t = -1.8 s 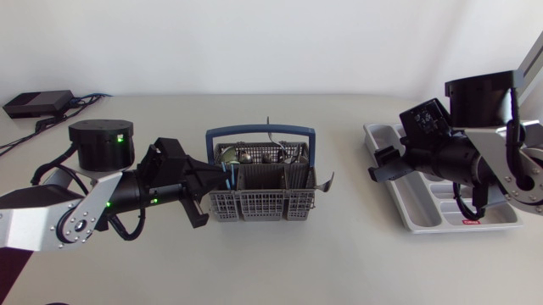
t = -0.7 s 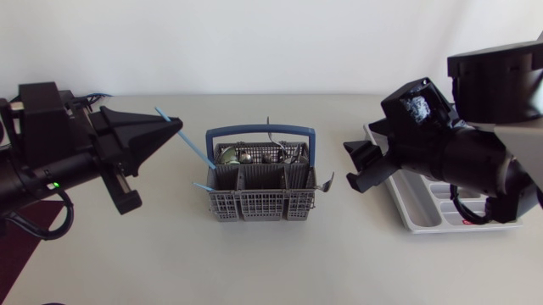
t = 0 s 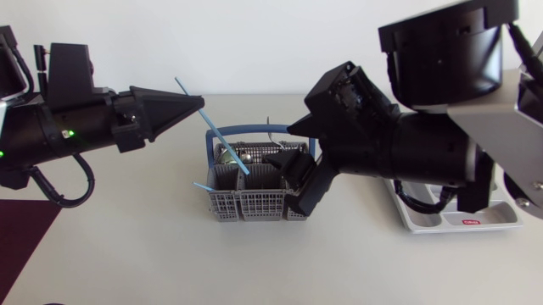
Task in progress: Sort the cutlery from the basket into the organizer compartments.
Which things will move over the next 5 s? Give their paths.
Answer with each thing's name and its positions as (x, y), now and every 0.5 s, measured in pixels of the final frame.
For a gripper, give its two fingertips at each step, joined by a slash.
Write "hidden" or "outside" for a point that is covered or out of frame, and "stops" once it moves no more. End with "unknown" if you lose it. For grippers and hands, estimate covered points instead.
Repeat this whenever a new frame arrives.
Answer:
light blue chopstick: (212, 126) (218, 123) (223, 121) (222, 123) (265, 94) (341, 81) (399, 101) (414, 136) (414, 152) (413, 166) (407, 178)
robot's left gripper: (208, 110)/(208, 110) (221, 108)/(221, 108) (219, 106)/(220, 106) (211, 98)/(214, 98) (148, 65)/(159, 61) (161, 147)/(178, 172) (191, 180)/(203, 207) (201, 190)/(208, 208) (214, 189)/(216, 195) (216, 179)/(217, 182) (196, 170)/(207, 191)
robot's right gripper: (262, 161)/(286, 132) (234, 163)/(252, 140) (232, 155)/(240, 146) (236, 154)/(236, 154) (265, 131)/(266, 130) (358, 100)/(359, 100) (400, 122)/(401, 122) (411, 154)/(412, 154) (411, 168)/(412, 168) (410, 181)/(411, 181) (407, 191)/(407, 191)

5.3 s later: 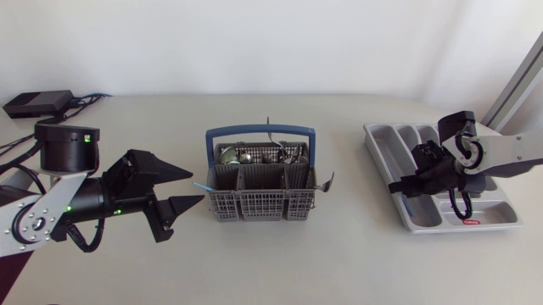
light blue chopstick: (216, 191) (216, 191) (217, 191) (213, 177) (208, 160) (207, 137) (224, 127) (260, 148) (274, 147) (318, 133) (362, 119)
robot's left gripper: (194, 181)/(205, 205) (203, 181)/(207, 190) (209, 192)/(210, 194) (214, 173)/(214, 173) (209, 154)/(209, 154) (199, 122)/(199, 122) (215, 106)/(216, 106) (249, 128)/(249, 128) (263, 127)/(263, 127) (264, 121)/(266, 121) (219, 37)/(236, 28)
robot's right gripper: (402, 194)/(410, 193) (395, 194)/(421, 189) (389, 193)/(418, 185) (380, 196)/(413, 185) (366, 193)/(400, 175) (334, 178)/(369, 147) (302, 181)/(334, 143) (278, 178)/(304, 146) (272, 176)/(286, 158) (277, 169)/(279, 168) (309, 164)/(310, 163)

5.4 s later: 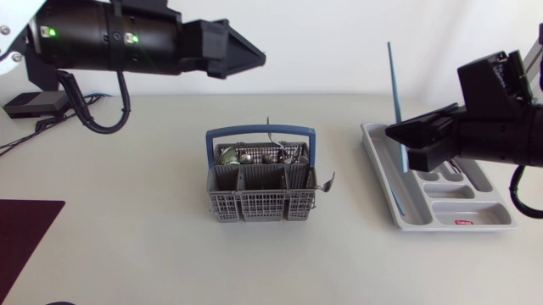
light blue chopstick: (397, 108) (401, 138) (405, 168) (403, 189) (396, 195) stops
metal fork: (312, 190) (312, 190) (312, 190) (312, 190) (312, 190) (312, 189) (309, 185) (305, 176) (311, 159) (319, 139) (332, 152)
robot's left gripper: (242, 71)/(271, 76) (282, 135)/(311, 154) (298, 154)/(327, 177) (314, 161)/(344, 185) (315, 171)/(342, 195) (318, 178)/(337, 196) (315, 177)/(320, 181) (314, 172)/(316, 173) (310, 153)/(311, 153) (321, 124)/(322, 125) (330, 142)/(331, 142)
robot's right gripper: (389, 134)/(390, 134) (416, 162)/(417, 162) (404, 193)/(405, 193) (402, 200)/(405, 200) (391, 198)/(411, 197) (394, 190)/(421, 187) (393, 189)/(422, 186) (392, 188)/(422, 183) (380, 184)/(413, 174) (353, 176)/(384, 152) (334, 187)/(357, 158)

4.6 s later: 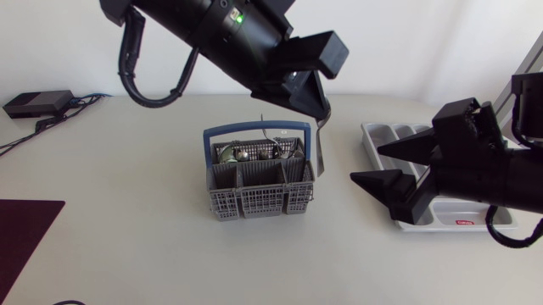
metal fork: (321, 135) (335, 156) (339, 173) (340, 178) (368, 167) (399, 159) (436, 146) (447, 140) (443, 146) (428, 152) (427, 156)
robot's left gripper: (322, 125)/(324, 125) (333, 147)/(335, 147) (338, 162)/(339, 162) (338, 165)/(339, 166) (315, 134)/(348, 136) (262, 104)/(301, 116) (230, 105)/(270, 122) (206, 110)/(244, 127) (196, 110)/(235, 127) (187, 104)/(229, 122) (164, 103)/(207, 121)
robot's right gripper: (347, 179)/(376, 152) (333, 185)/(354, 156) (324, 186)/(337, 167) (324, 187)/(326, 183) (331, 187)/(331, 186) (394, 157)/(394, 157) (435, 144)/(435, 144) (446, 138)/(446, 138) (440, 145)/(440, 145) (430, 154)/(435, 153) (436, 135)/(456, 133)

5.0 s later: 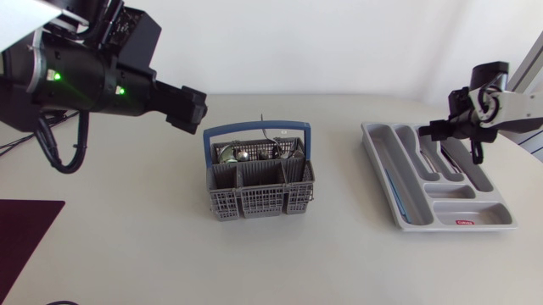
robot's left gripper: (164, 103)/(207, 121) (152, 155)/(191, 172) (163, 184)/(197, 201) (187, 150)/(221, 172) (200, 143)/(229, 164) (204, 146)/(230, 166) (213, 150)/(233, 166) (196, 138)/(222, 157) (211, 151)/(236, 173) (221, 161)/(239, 177) (227, 155)/(242, 169)
robot's right gripper: (436, 135)/(456, 133) (402, 129)/(425, 124) (353, 139)/(374, 132) (337, 144)/(357, 136) (332, 146)/(353, 138) (332, 148)/(352, 139) (332, 150)/(353, 141) (333, 152)/(353, 143) stops

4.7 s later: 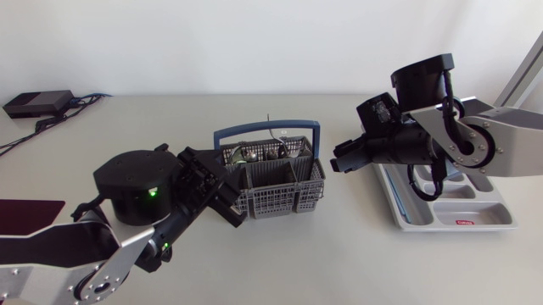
large metal spoon: (243, 167) (243, 167) (248, 166) (252, 167) (255, 162) (248, 155) (227, 147) (260, 124) (292, 130) (323, 136) (327, 141)
robot's left gripper: (223, 156)/(240, 171) (230, 155)/(242, 166) (239, 155)/(242, 158) (241, 153)/(241, 154) (242, 147)/(242, 147) (219, 138)/(219, 138) (187, 131)/(187, 131) (216, 96)/(216, 96) (262, 105)/(262, 105) (280, 107)/(280, 107) (282, 110)/(282, 110)
robot's right gripper: (333, 155)/(354, 146) (334, 155)/(354, 146) (334, 156)/(355, 147) (335, 154)/(355, 144) (336, 158)/(356, 149) (337, 155)/(358, 146) (334, 148)/(356, 136) (322, 145)/(346, 124) (311, 157)/(333, 131) (304, 150)/(322, 128) (309, 144)/(319, 131)

